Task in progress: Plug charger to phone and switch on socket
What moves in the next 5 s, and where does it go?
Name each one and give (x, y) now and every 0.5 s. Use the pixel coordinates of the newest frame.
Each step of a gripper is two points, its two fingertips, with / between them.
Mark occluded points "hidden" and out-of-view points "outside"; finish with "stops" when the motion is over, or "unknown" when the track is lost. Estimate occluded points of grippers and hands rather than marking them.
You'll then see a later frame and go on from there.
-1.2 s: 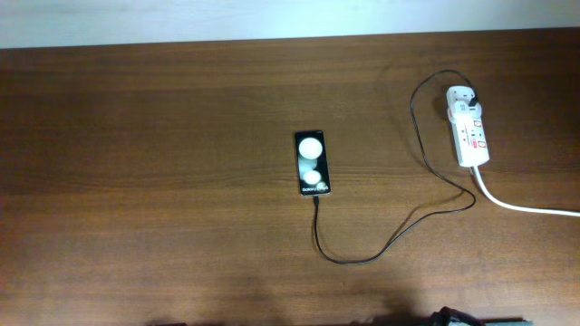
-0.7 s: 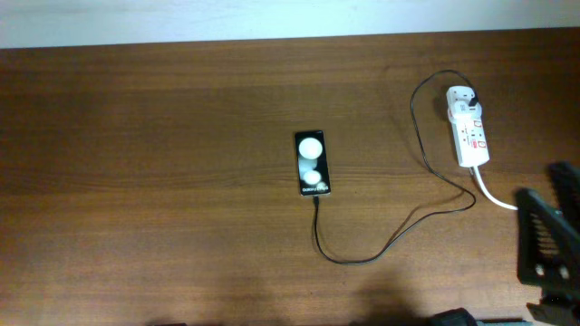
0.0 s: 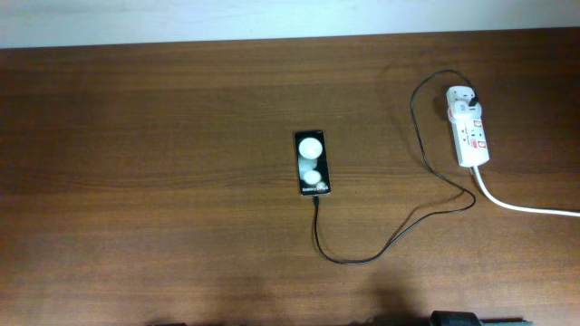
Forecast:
robot's left gripper: outside (136, 228)/(194, 233) (143, 208)/(192, 205) stops
robot's right gripper: outside outside outside outside outside (431, 189)/(479, 185) (414, 191)/(457, 191) (411, 195)/(452, 196) (412, 196)/(460, 194) stops

